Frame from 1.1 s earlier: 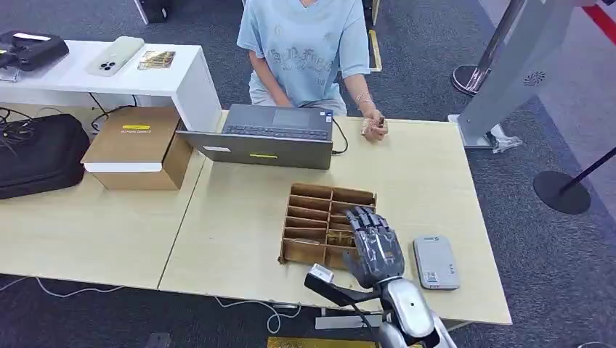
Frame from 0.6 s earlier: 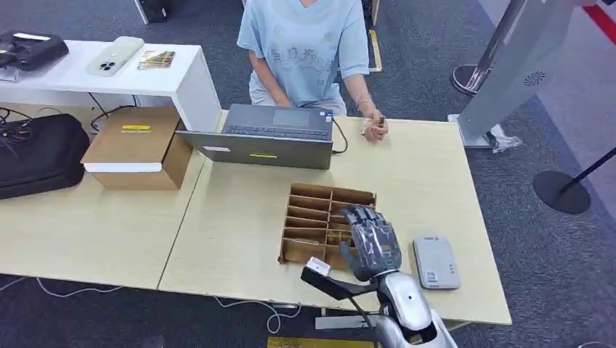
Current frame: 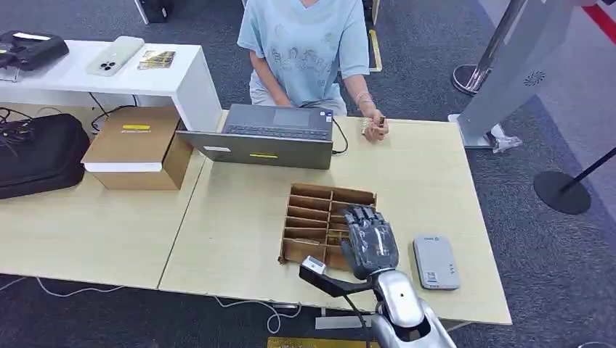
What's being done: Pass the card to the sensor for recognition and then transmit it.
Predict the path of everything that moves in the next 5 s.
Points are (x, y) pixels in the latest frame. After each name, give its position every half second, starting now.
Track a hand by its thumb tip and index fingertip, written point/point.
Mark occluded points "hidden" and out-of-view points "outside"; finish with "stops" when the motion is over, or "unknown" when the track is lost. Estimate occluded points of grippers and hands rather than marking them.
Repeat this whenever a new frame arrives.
robot hand: (345, 241)/(346, 211) (347, 243)/(348, 216) (352, 241)/(352, 227) (354, 242)/(353, 230) (356, 240)/(355, 228) (361, 238)/(357, 226) (358, 238)/(358, 216) (352, 241)/(355, 207) (349, 241)/(350, 218) (347, 248)/(350, 221) (346, 248)/(349, 226)

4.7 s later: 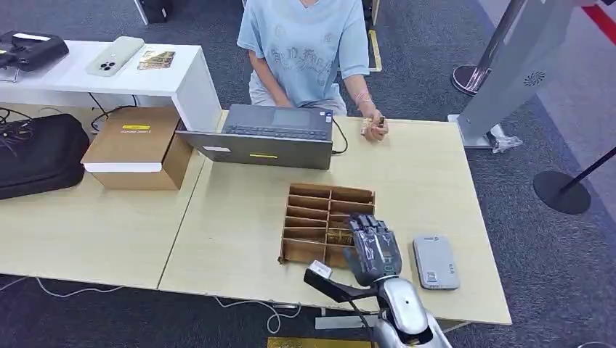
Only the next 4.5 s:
gold patterned card: (345, 237) (345, 240) (345, 239) (342, 227) (341, 212) (334, 159) (305, 84) (293, 50) (305, 61) hidden
robot hand: (346, 251)/(350, 221) (346, 246)/(348, 229) (346, 242)/(346, 232) (347, 234)/(346, 224) (350, 222)/(348, 211) (344, 171)/(341, 159) (312, 92)/(310, 81) (297, 55)/(295, 45) (311, 64)/(311, 46) (328, 47)/(332, 10)
human hand on the right: (379, 121)/(383, 130) (379, 121)/(383, 130) (379, 121)/(383, 130) (379, 121)/(383, 130) (379, 121)/(382, 130) (364, 114)/(370, 122) outside outside (313, 63)/(319, 69) (322, 82)/(326, 90)

